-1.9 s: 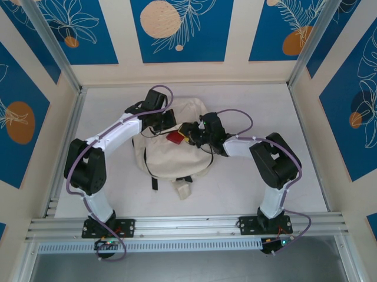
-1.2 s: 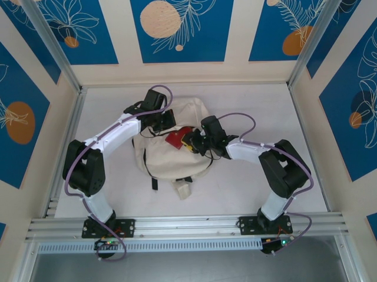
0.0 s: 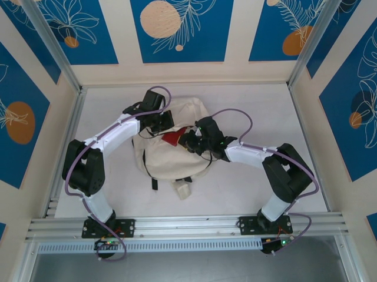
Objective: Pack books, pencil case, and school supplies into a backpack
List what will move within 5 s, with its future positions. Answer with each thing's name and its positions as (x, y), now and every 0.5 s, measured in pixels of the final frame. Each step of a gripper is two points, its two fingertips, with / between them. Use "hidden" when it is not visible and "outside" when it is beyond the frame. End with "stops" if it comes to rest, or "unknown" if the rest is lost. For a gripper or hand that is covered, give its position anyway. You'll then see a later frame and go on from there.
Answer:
small red case: (174, 135) (174, 135) (174, 132) (174, 130) (172, 129) (169, 127) (168, 127) hidden hidden hidden hidden
robot's left gripper: (173, 121)/(173, 121) (172, 121)/(172, 121) (173, 119)/(173, 119) (170, 119)/(170, 119) (170, 120)/(170, 120) (169, 119)/(169, 119) (159, 119)/(167, 116) (144, 147)/(155, 142) (154, 153)/(157, 152) (160, 155)/(160, 154) (156, 158)/(161, 155)
robot's right gripper: (182, 137)/(183, 139) (177, 142)/(178, 143) (178, 136)/(179, 136) (178, 129)/(181, 131) (178, 129)/(181, 131) (172, 127)/(172, 128) (177, 131)/(179, 133) (183, 128)/(191, 135) (171, 124)/(180, 132) (164, 123)/(171, 129) (162, 122)/(167, 127)

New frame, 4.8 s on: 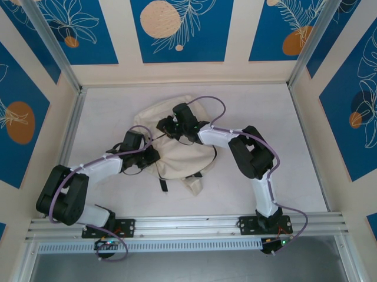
robot's left gripper: (160, 155)/(161, 154) (141, 148)/(149, 144) (115, 149)/(129, 137) (107, 151)/(121, 136) (108, 154)/(122, 139) (110, 153)/(124, 138) (121, 151)/(131, 138) (139, 142)/(145, 133) (153, 138)/(155, 134) (155, 134)/(155, 133) (153, 136)/(153, 136)
robot's right gripper: (161, 122)/(164, 125) (170, 123)/(178, 128) (156, 125)/(167, 122) (141, 133)/(149, 127) (150, 136)/(156, 129) (154, 132)/(157, 129) (156, 125)/(156, 125) (157, 124)/(157, 124) (159, 124)/(159, 124) (162, 123)/(164, 123) (166, 122)/(166, 122)

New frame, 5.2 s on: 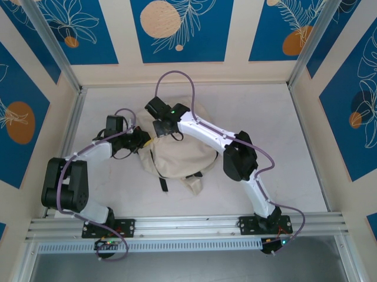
robot's left gripper: (152, 136)/(152, 136) (151, 137)/(151, 137) (149, 137)/(149, 137) (145, 141)/(145, 141) (147, 142)/(151, 135) (162, 143)/(165, 138) (164, 141)/(165, 140) (164, 141)/(164, 141) (161, 138)/(161, 138) (159, 140)/(159, 140) (157, 143)/(157, 143)
robot's right gripper: (169, 122)/(170, 122) (159, 125)/(160, 125) (162, 124)/(162, 124) (179, 117)/(179, 117) (167, 128)/(167, 127) (164, 127)/(165, 127) (161, 132)/(161, 132) (163, 131)/(164, 131) (163, 128)/(163, 128) (163, 128)/(163, 128) (183, 120)/(183, 120)

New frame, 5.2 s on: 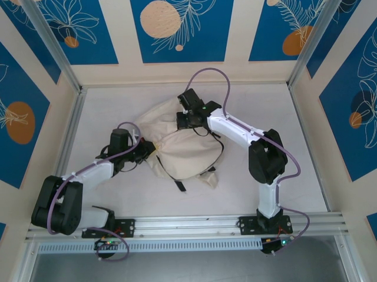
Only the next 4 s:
robot's left gripper: (156, 144)/(156, 144) (154, 146)/(154, 146) (153, 146)/(153, 146) (156, 140)/(156, 140) (146, 120)/(153, 115) (96, 124)/(116, 114) (88, 145)/(110, 138) (99, 139)/(121, 136) (105, 134)/(126, 133)
robot's right gripper: (187, 118)/(187, 118) (202, 114)/(202, 114) (206, 118)/(206, 118) (216, 123)/(216, 123) (219, 101)/(232, 106) (262, 105)/(282, 117) (261, 131)/(281, 139) (249, 130)/(268, 133) (245, 130)/(265, 132)

